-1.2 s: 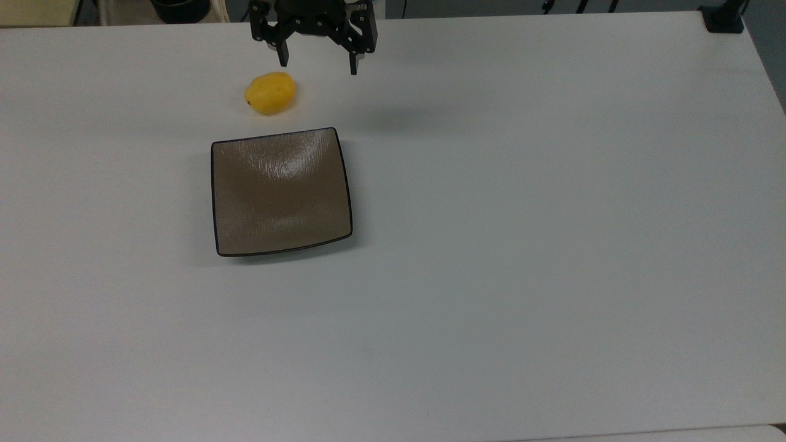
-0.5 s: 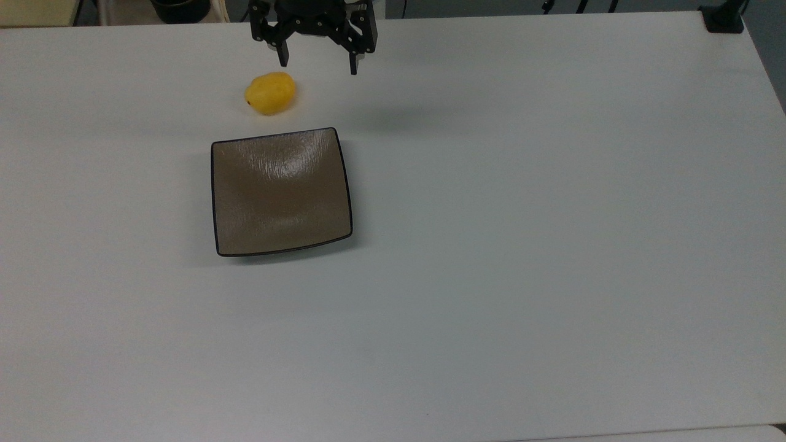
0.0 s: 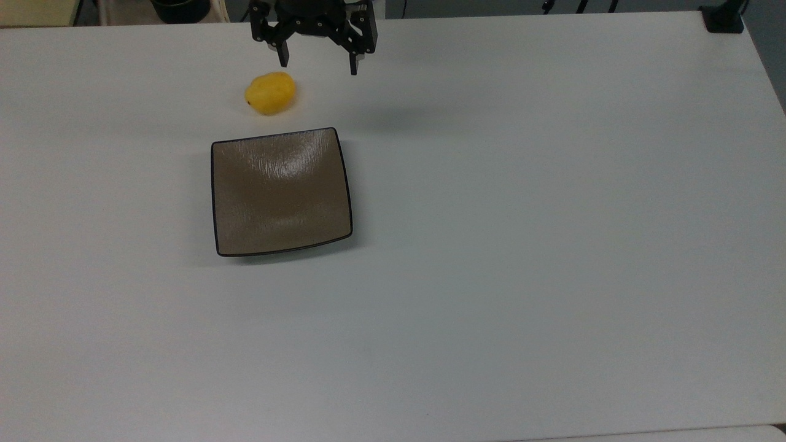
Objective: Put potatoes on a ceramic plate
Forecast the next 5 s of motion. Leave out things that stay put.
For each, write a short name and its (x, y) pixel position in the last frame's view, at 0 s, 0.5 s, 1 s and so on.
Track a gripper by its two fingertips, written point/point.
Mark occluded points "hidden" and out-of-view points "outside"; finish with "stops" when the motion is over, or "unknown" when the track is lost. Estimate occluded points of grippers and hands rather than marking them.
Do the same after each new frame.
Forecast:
yellow potato: (270, 93) (270, 93) (270, 93) (270, 93) (270, 93) (270, 93) (270, 93) (269, 95) (265, 94) (259, 90) (254, 101)
gripper: (288, 62)/(351, 68) (272, 64)/(332, 73) (224, 42)/(278, 58) (207, 31)/(254, 49) (221, 55)/(263, 73) (231, 74)/(270, 92) (239, 83)/(278, 100) (253, 85)/(291, 101) (260, 91)/(288, 103) (254, 84)/(282, 96) (255, 94)/(282, 105)

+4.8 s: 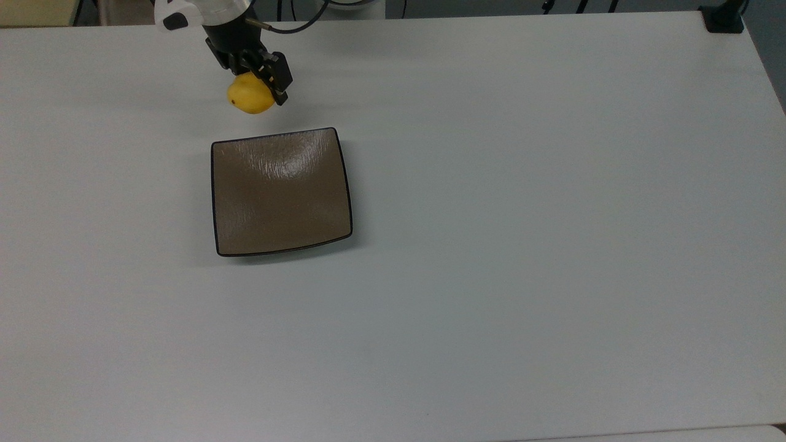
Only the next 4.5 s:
yellow potato: (253, 92) (254, 112) (272, 166) (272, 175) (283, 190) (289, 205) stops
gripper: (254, 90)/(281, 101) (258, 111)/(285, 122) (254, 123)/(291, 139) (253, 123)/(290, 139) (253, 109)/(294, 123) (246, 66)/(297, 77) (280, 65)/(339, 69) (281, 47)/(345, 47) (287, 47)/(351, 45) (300, 58)/(364, 55)

